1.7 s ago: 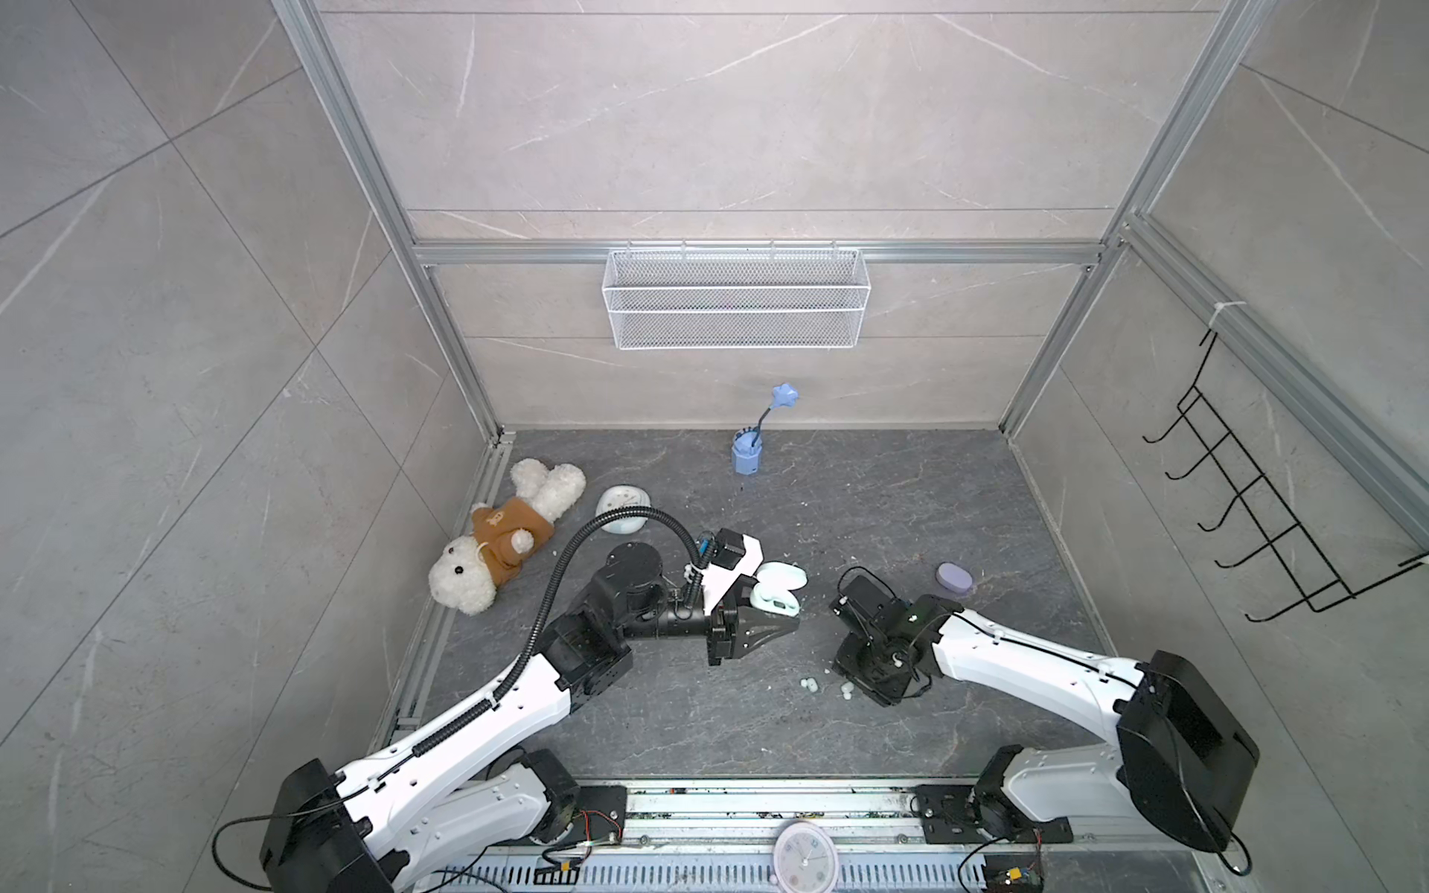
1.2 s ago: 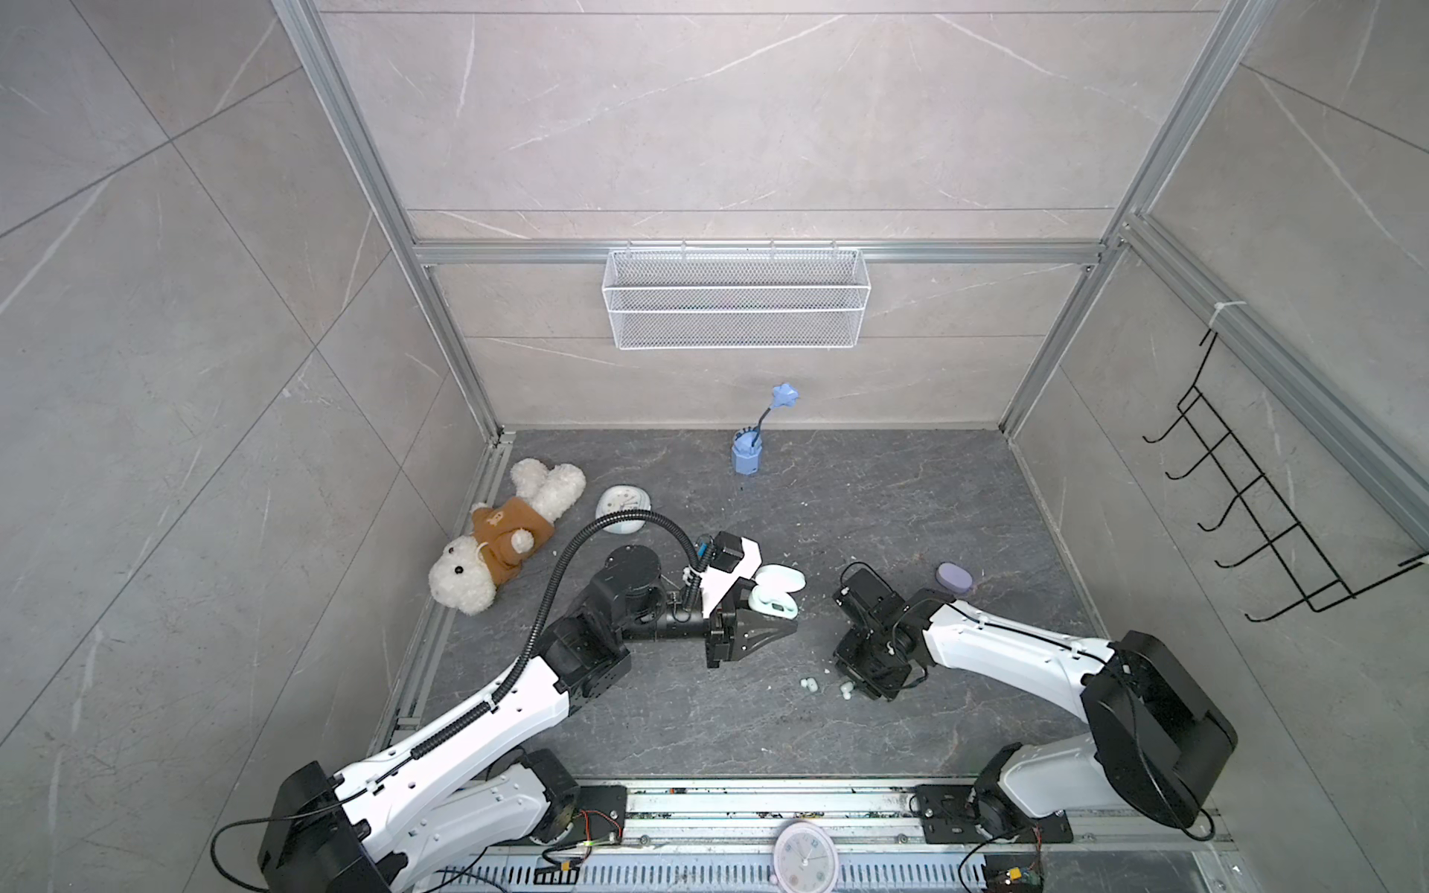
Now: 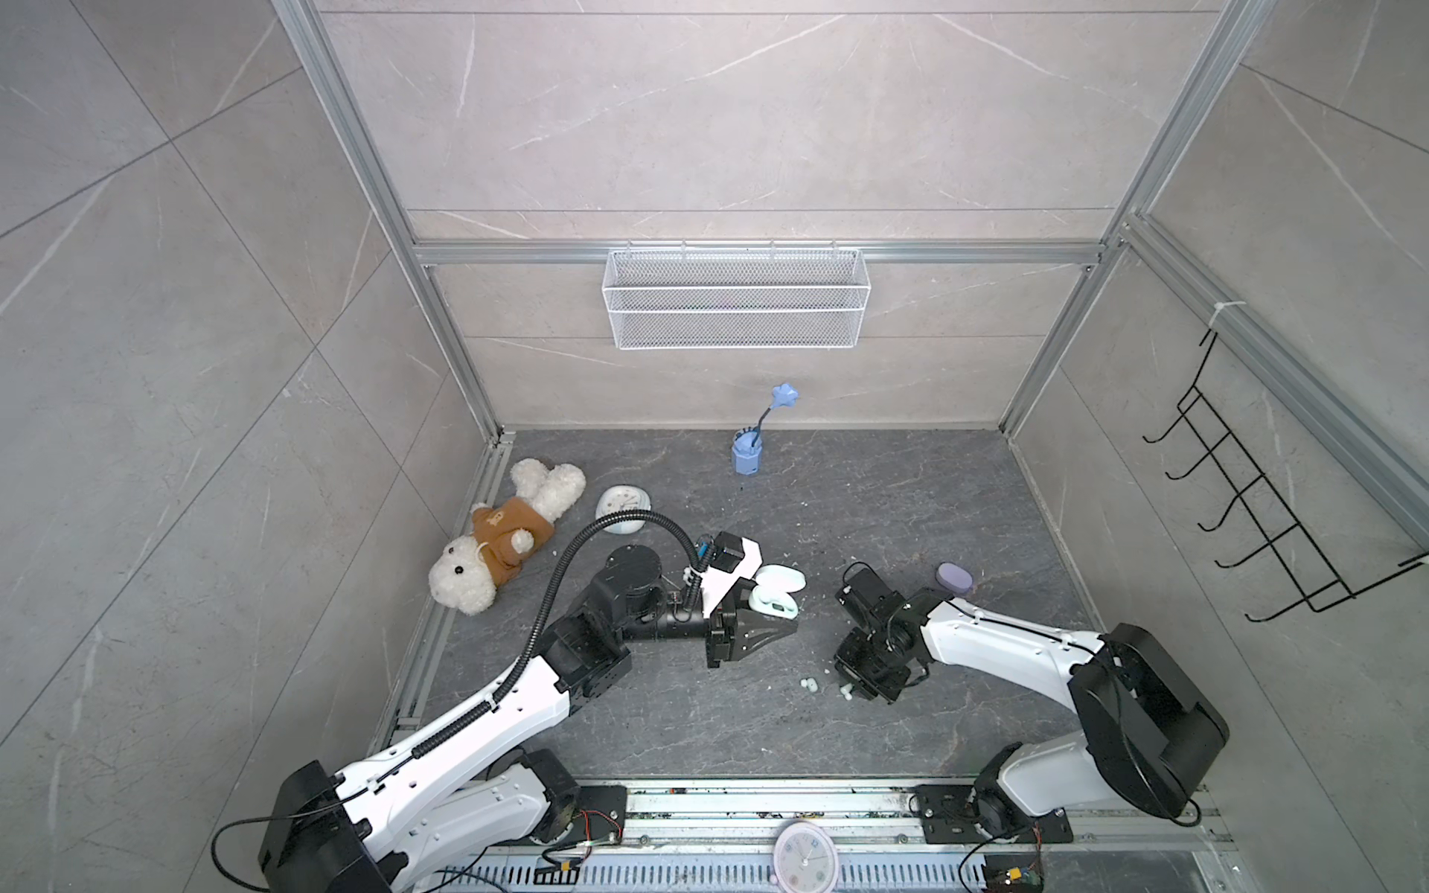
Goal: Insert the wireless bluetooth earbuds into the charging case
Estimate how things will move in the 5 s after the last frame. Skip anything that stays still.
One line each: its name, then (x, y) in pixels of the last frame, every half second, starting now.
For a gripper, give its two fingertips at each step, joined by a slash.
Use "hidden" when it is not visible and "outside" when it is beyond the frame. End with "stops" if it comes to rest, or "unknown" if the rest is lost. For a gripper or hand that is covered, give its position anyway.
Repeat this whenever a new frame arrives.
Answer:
mint green charging case: (777, 589) (785, 577) (794, 563) (813, 540) (820, 543) (829, 548) (835, 549) (839, 548) stops
mint green earbud: (846, 690) (847, 661) (849, 630) (862, 577) (866, 567) (861, 560) (860, 557) (858, 556) (854, 556) stops
robot's left gripper: (789, 600)/(795, 627) (796, 594)/(802, 620) (805, 575)/(812, 596) (824, 553)/(829, 574) (834, 556)/(835, 579) (844, 566)/(841, 589) (855, 567)/(850, 591) (858, 563)/(853, 587) stops
robot's right gripper: (843, 685)/(851, 692) (847, 678)/(854, 684) (848, 617)/(854, 623) (862, 562)/(868, 567) (861, 555)/(867, 557) (849, 554)/(853, 554) stops

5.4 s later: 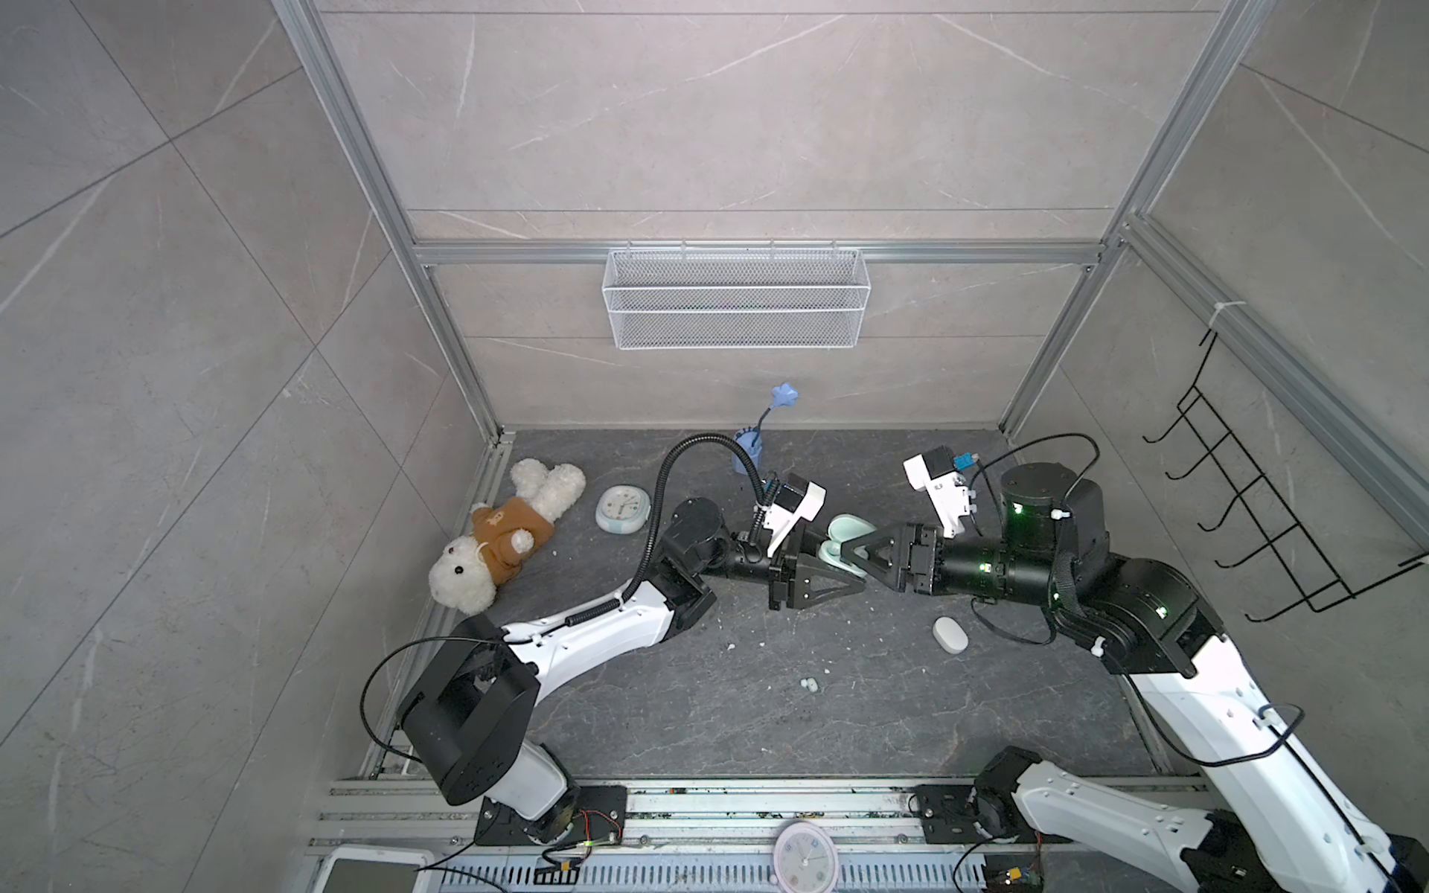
mint green charging case: (846, 542) (825, 544) (800, 548) (767, 561) (745, 567) stops
mint green earbud: (846, 560) (829, 560) (808, 564) (776, 577) (754, 583) stops
robot's left gripper: (866, 566)/(863, 589) (862, 569)/(860, 591) (814, 564)/(816, 585) (780, 578)/(784, 601) (760, 580)/(766, 603) stops
robot's right gripper: (842, 548)/(865, 551) (845, 546)/(870, 548) (861, 585)/(891, 592) (821, 678)/(864, 674) (809, 701)/(850, 685) (814, 693)/(855, 677) (822, 682)/(864, 668) (824, 668)/(869, 661) (809, 665)/(839, 677) (808, 670)/(826, 678) (808, 670)/(823, 676)

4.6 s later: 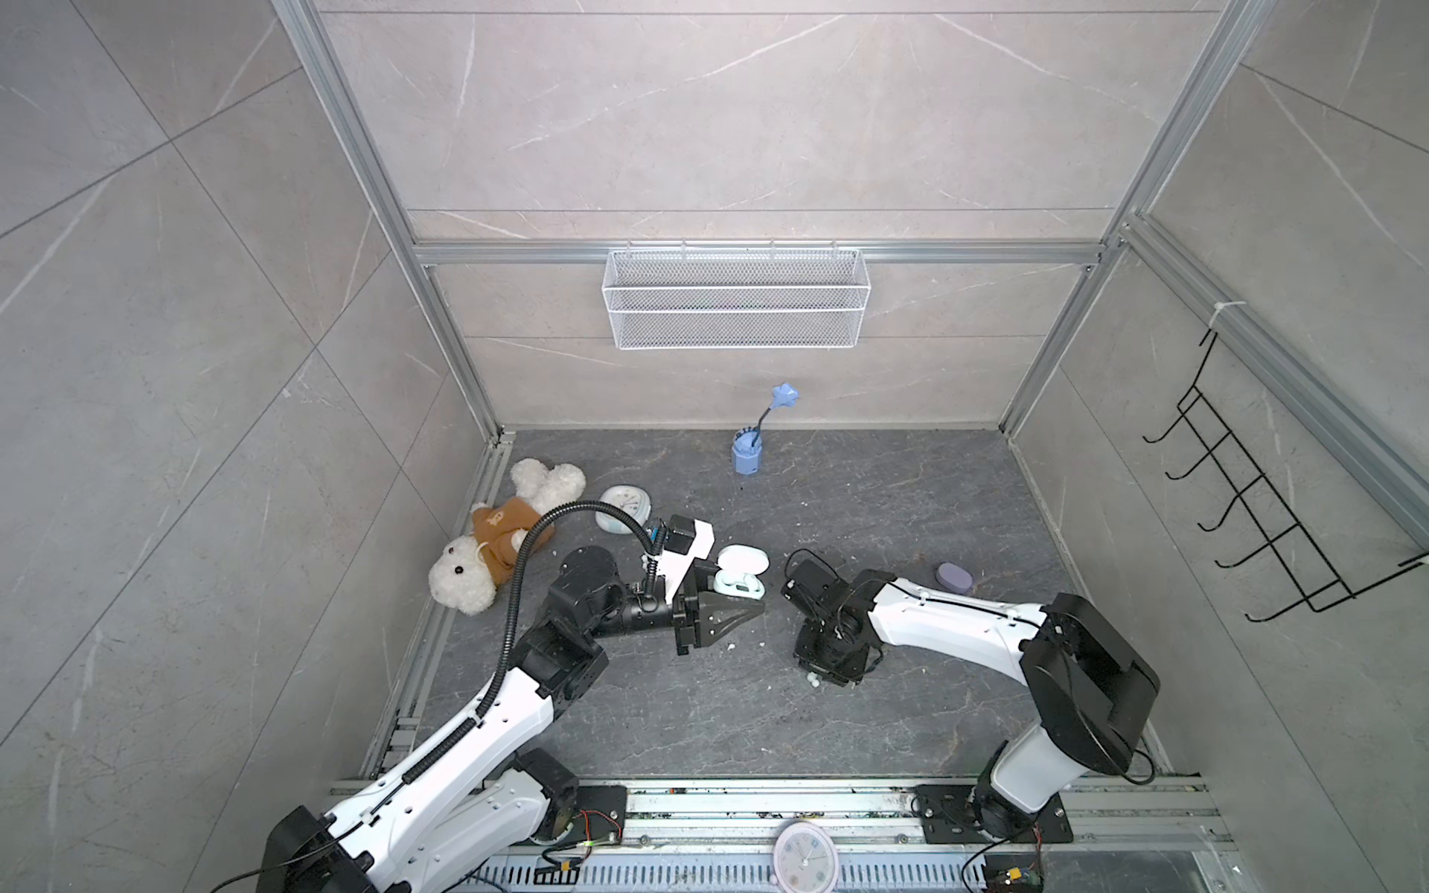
mint green charging case: (739, 572) (739, 572) (743, 568) (752, 558) (760, 548) (775, 539) (799, 529) (809, 534) stops
mint green earbud: (748, 587) (748, 587) (752, 583) (760, 574) (769, 564) (784, 554) (808, 545) (818, 551) stops
mint green earbud: (813, 679) (813, 679) (815, 665) (821, 631) (827, 597) (825, 562) (811, 527) (803, 530) stops
robot's left gripper: (756, 583)/(762, 607) (756, 583)/(762, 607) (756, 583)/(762, 606) (756, 583)/(762, 606) (770, 573)/(777, 593) (789, 553)/(794, 574) (817, 542)/(821, 564) (833, 546)/(835, 570) stops
robot's right gripper: (807, 669)/(824, 677) (808, 671)/(822, 677) (806, 672)/(818, 676) (809, 670)/(817, 673) (816, 611)/(824, 614) (834, 539)/(841, 543) (811, 523)/(816, 527) (802, 521)/(808, 525) stops

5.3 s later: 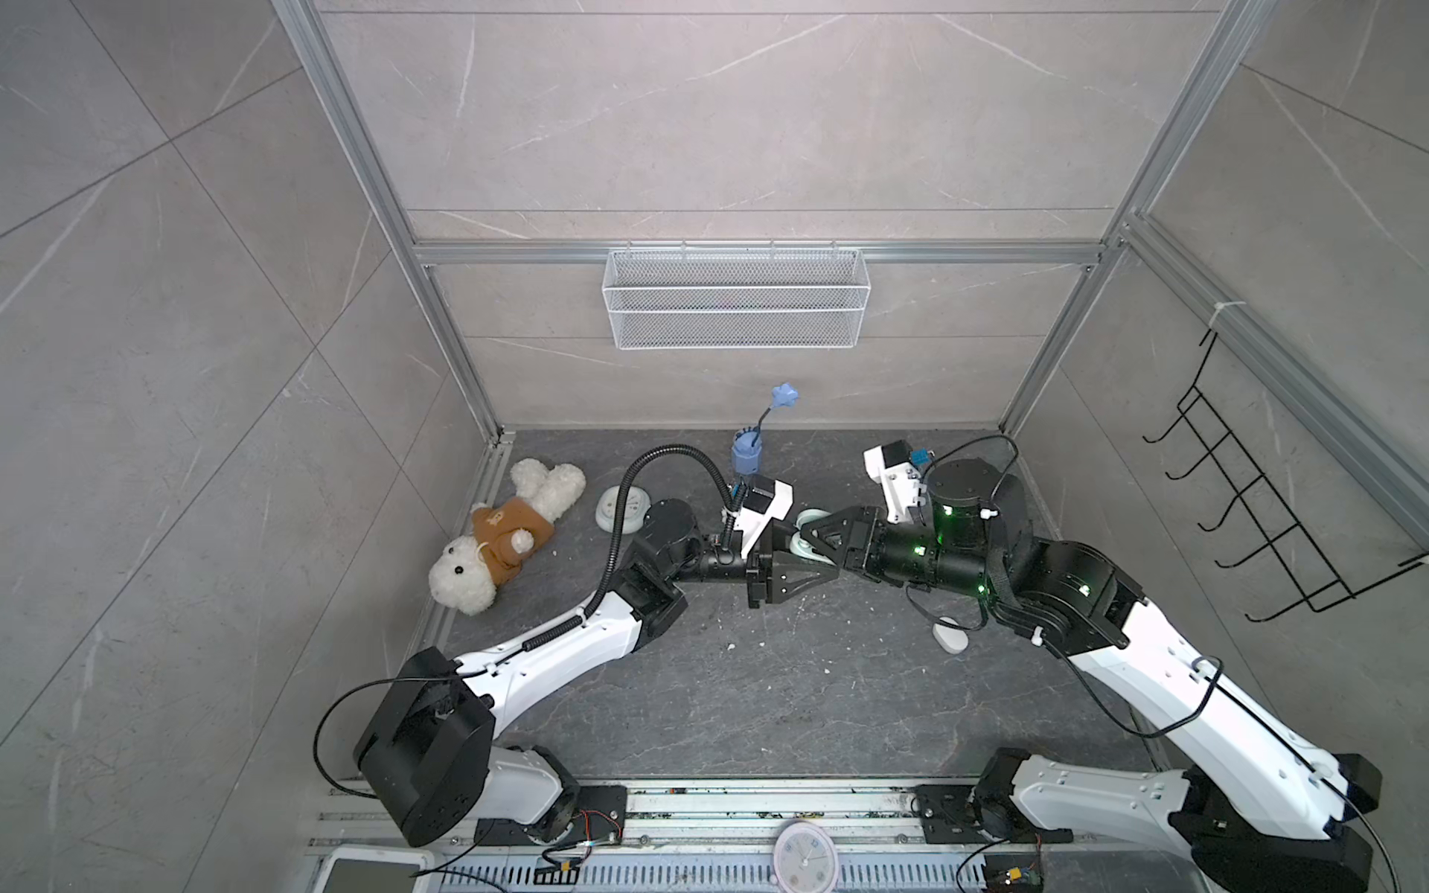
mint green charging case: (813, 536) (813, 538) (813, 539) (812, 541) (807, 554) (806, 565) (806, 575) (806, 584) (808, 587) (840, 595) (868, 633)
robot's left gripper: (833, 547)/(836, 571) (833, 549)/(836, 573) (831, 546)/(834, 571) (827, 552)/(830, 577) (825, 556)/(828, 581) (822, 566)/(826, 591) (818, 579)/(822, 606) (818, 582)/(822, 608) (818, 584)/(822, 610) (803, 574)/(815, 622) (752, 572)/(787, 622)
robot's right gripper: (801, 530)/(813, 536) (801, 533)/(817, 540) (815, 529)/(835, 538) (831, 504)/(856, 514) (797, 537)/(822, 542) (807, 549)/(852, 566) (790, 562)/(833, 588) (783, 569)/(821, 591) (785, 573)/(815, 590) (816, 580)/(848, 598) (868, 635)/(904, 649)

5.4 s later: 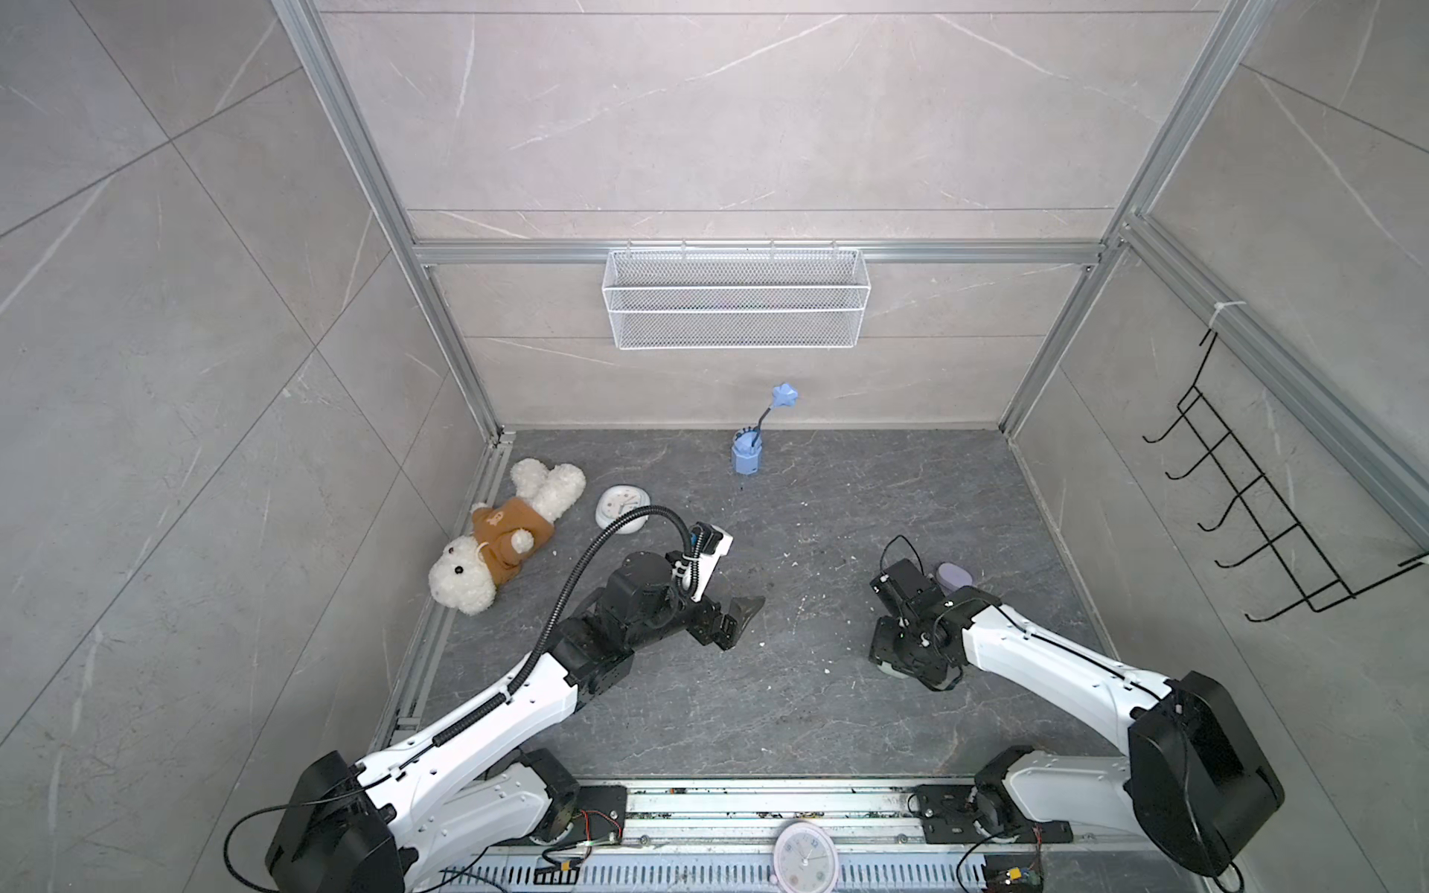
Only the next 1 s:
robot's left gripper: (715, 564)/(761, 599) (645, 549)/(700, 564) (554, 544)/(612, 544)
robot's right gripper: (876, 653)/(912, 666) (866, 628)/(925, 642) (923, 553)/(984, 566)

